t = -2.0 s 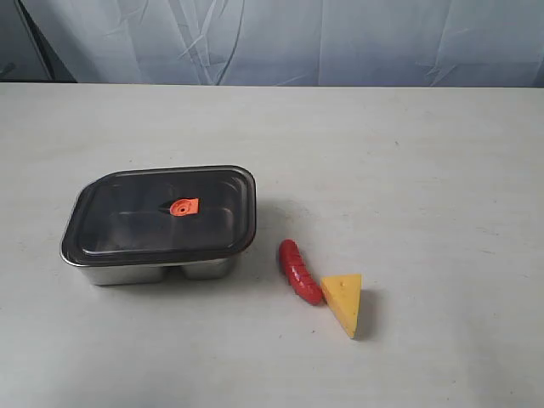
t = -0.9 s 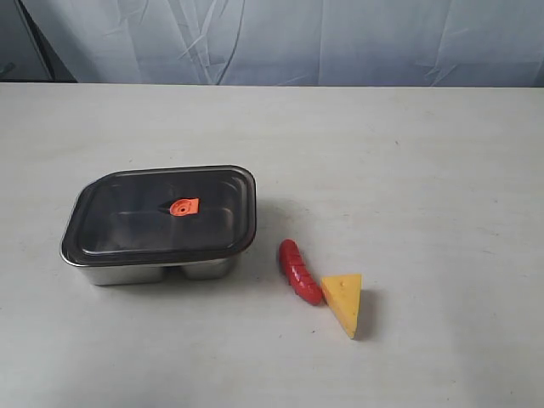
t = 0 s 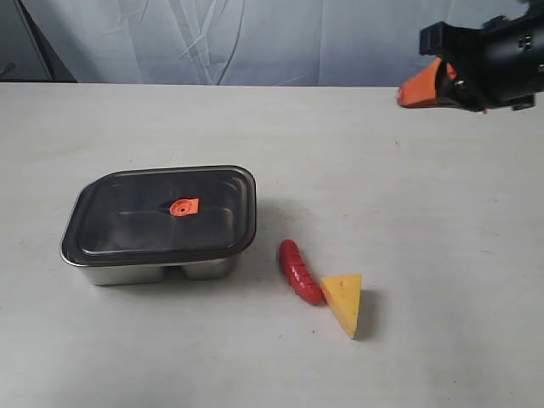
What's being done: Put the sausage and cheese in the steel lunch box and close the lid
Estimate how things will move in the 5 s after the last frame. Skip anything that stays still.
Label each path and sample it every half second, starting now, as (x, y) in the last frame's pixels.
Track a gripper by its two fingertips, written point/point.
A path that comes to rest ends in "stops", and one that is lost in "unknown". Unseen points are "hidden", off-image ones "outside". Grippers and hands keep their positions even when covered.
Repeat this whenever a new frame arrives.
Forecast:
robot's right gripper: (403, 97)/(403, 97) (298, 164)/(314, 182) (255, 186)/(272, 201) (237, 200)/(255, 216) (236, 201)/(254, 216) (233, 212)/(252, 226) (229, 217)/(244, 226) (225, 215)/(242, 228) (243, 202)/(259, 217) (245, 181)/(261, 199) (236, 191)/(253, 207)

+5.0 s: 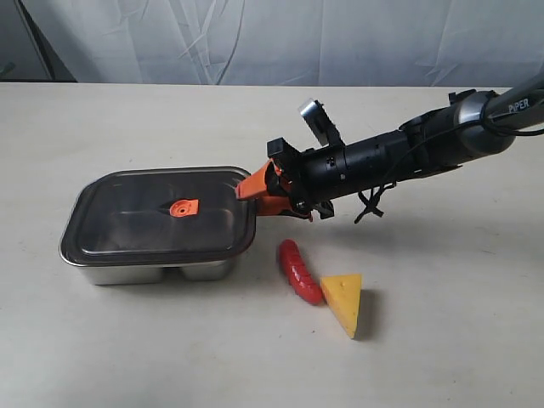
translucent lid with orange valve: (161, 216) (159, 213) (156, 209) (173, 158) (295, 91) (334, 104) (319, 130) (328, 160) (328, 183) (339, 183) (344, 183)
robot's right gripper: (236, 191)/(253, 207) (243, 195)/(247, 199) (236, 195)/(240, 198) (256, 149)/(258, 153) (360, 66)/(364, 68) (386, 75)/(390, 70) (335, 123)/(336, 118) (334, 183)/(335, 181) (313, 221)/(314, 215) (301, 232)/(313, 206) (320, 235)/(326, 200)

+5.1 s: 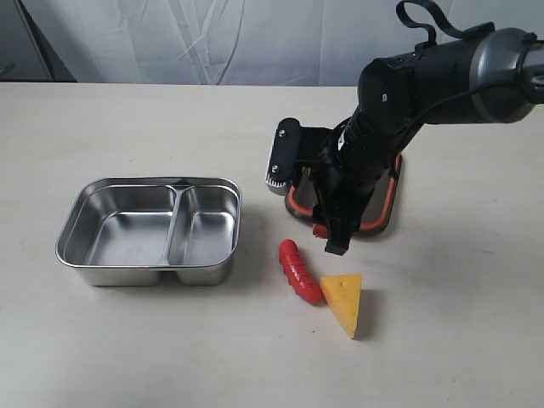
red sausage: (298, 272) (298, 272) (300, 272) (301, 273) (277, 222) (236, 137) (189, 174) (142, 210) (104, 240) stops
robot's right gripper: (319, 235)/(323, 200) (296, 249)/(310, 215) (277, 283)/(299, 256) (282, 282)/(308, 259) (288, 282)/(305, 267) (218, 147)/(241, 138) (118, 206)/(141, 193) (96, 219)/(127, 200) (254, 174)/(286, 162) (326, 242)/(368, 237) (318, 289)/(365, 287)

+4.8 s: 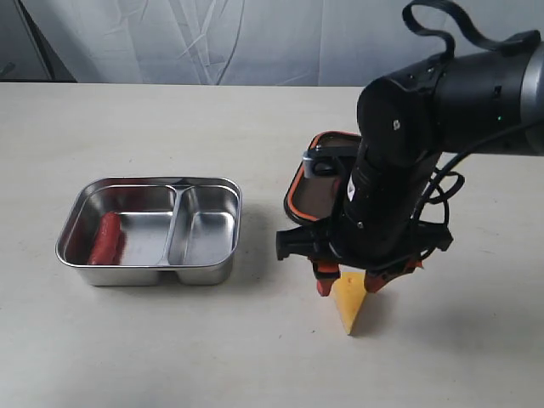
yellow cheese wedge: (350, 297) (350, 297) (350, 297) (333, 273) (271, 179) (244, 201) (217, 222) (207, 231) stops
robot's right gripper: (321, 288)/(368, 284) (328, 292)/(374, 288) (324, 302)/(368, 298) (330, 306)/(362, 303) (248, 169)/(279, 168) (211, 211)/(241, 208) (196, 211)/(230, 206) (315, 178)/(348, 178) (369, 179)/(401, 178) (371, 200)/(402, 198) (384, 205)/(392, 204)

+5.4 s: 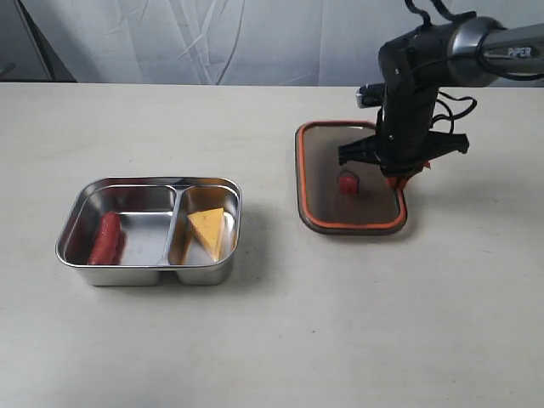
translucent lid with orange valve: (350, 177) (332, 104) (298, 94) (251, 118) (211, 145) (164, 183) (111, 220) (89, 234) (50, 164) (4, 98) (47, 83)
robot's left gripper: outside outside outside outside outside outside (10, 225)/outside (14, 222)/(13, 213) outside outside outside
robot's right gripper: (393, 185)/(395, 185) (398, 95)/(401, 95) (353, 96)/(356, 96) (301, 115)/(304, 114) (277, 128)/(279, 126) (229, 158)/(231, 157) (177, 183)/(179, 181) (161, 193)/(163, 191) (135, 159)/(174, 123) (278, 32)/(324, 10) (288, 35)/(335, 14)

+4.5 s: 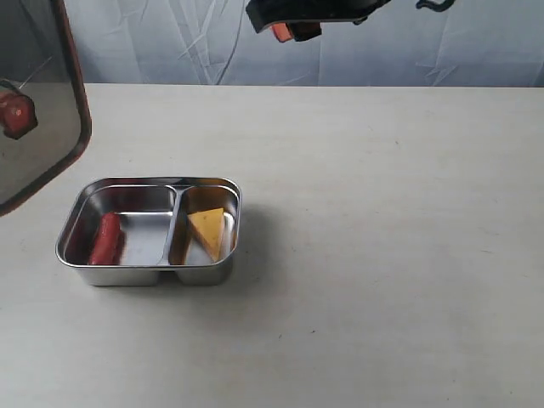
translucent lid with orange valve: (4, 98) (47, 83) (82, 126) (117, 169) (140, 199) (147, 213) (151, 225) stops
robot's left gripper: outside outside (50, 118)/(60, 132) (107, 161)/(113, 173) (140, 185)/(144, 197) (149, 203)/(158, 227) (141, 198)/(160, 245) (130, 208)/(150, 255) (130, 199)/(150, 248) (122, 213)/(141, 264) (84, 235)/(106, 285)
robot's right gripper: (278, 32)/(324, 10) (288, 35)/(335, 14) (310, 36)/(357, 13) (331, 36)/(379, 13) (331, 36)/(379, 13) (332, 38)/(380, 15) (333, 39)/(380, 16) (333, 39)/(380, 16) (333, 39)/(380, 16) (332, 39)/(380, 16) (331, 61)/(370, 44)

